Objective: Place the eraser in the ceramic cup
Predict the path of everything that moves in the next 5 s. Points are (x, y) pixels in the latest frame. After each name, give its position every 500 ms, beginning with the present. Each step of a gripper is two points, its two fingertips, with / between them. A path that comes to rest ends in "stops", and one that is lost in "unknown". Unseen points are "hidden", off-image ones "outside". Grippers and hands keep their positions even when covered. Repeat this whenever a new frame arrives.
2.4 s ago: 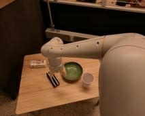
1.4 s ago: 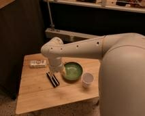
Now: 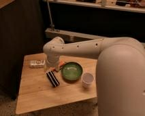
black striped eraser: (53, 79) (53, 79) (53, 79) (53, 79) (53, 79) (53, 79) (53, 79) (53, 77) (52, 74) (53, 71) (63, 69)
robot's right gripper: (44, 70)/(58, 68) (43, 69)/(55, 65) (43, 69)/(55, 65) (40, 74)/(52, 69) (42, 77)/(53, 71) (43, 78)/(53, 72) (43, 78)/(53, 72) (45, 77)/(51, 74) (48, 71)/(49, 71) (48, 64)/(49, 64) (58, 61)/(59, 61)

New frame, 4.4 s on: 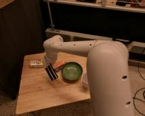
black striped eraser: (52, 72) (60, 69) (76, 68) (92, 69) (106, 71) (102, 69) (88, 62) (80, 57) (81, 57) (81, 59) (84, 64)
robot's right gripper: (48, 65)/(48, 65) (56, 61)/(57, 61) (72, 60)/(73, 60) (90, 61)/(92, 61) (105, 63)/(106, 63) (99, 60)/(100, 60) (83, 53)/(84, 53) (79, 51)/(80, 51) (80, 52)/(81, 51) (79, 53)/(80, 53) (84, 57)/(85, 56)

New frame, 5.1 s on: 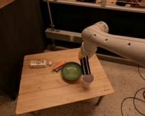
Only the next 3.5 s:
black striped eraser: (85, 65) (87, 67) (88, 70) (87, 69) (87, 69) (87, 70) (87, 72) (87, 73)
robot's right gripper: (83, 57)/(84, 57) (84, 60)/(85, 60) (86, 61)/(87, 61) (85, 61)/(86, 61) (85, 61)/(85, 61) (84, 63)/(88, 62) (79, 65)/(91, 62) (79, 67)/(91, 63)

